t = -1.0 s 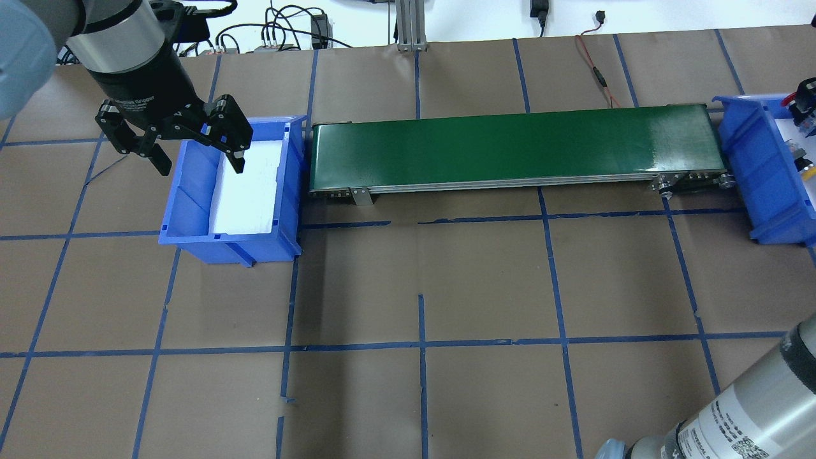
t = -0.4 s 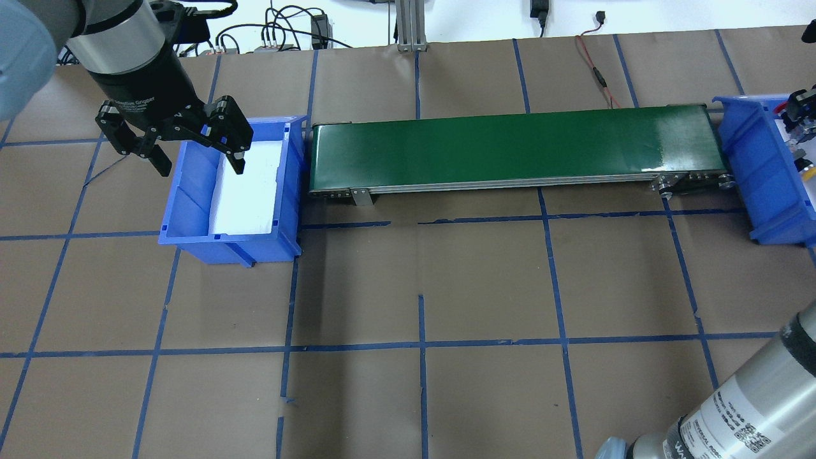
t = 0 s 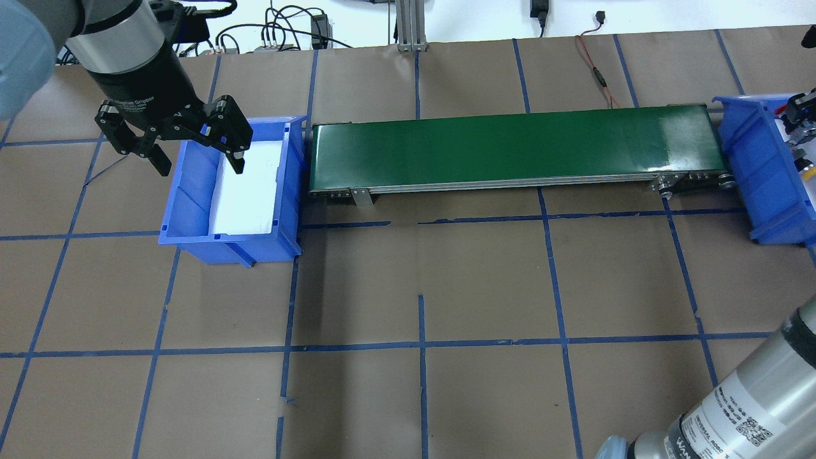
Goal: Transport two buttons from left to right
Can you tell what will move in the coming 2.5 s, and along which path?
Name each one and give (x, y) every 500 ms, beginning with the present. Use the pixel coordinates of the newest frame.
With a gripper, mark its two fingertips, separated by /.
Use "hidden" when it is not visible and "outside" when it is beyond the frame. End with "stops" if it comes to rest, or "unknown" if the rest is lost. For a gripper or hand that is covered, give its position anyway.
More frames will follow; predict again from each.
robot's right gripper: (795, 124)/(811, 120) (789, 123)/outside (809, 106)/outside (793, 94)/outside (688, 92)/(756, 93) (570, 107)/(637, 113)

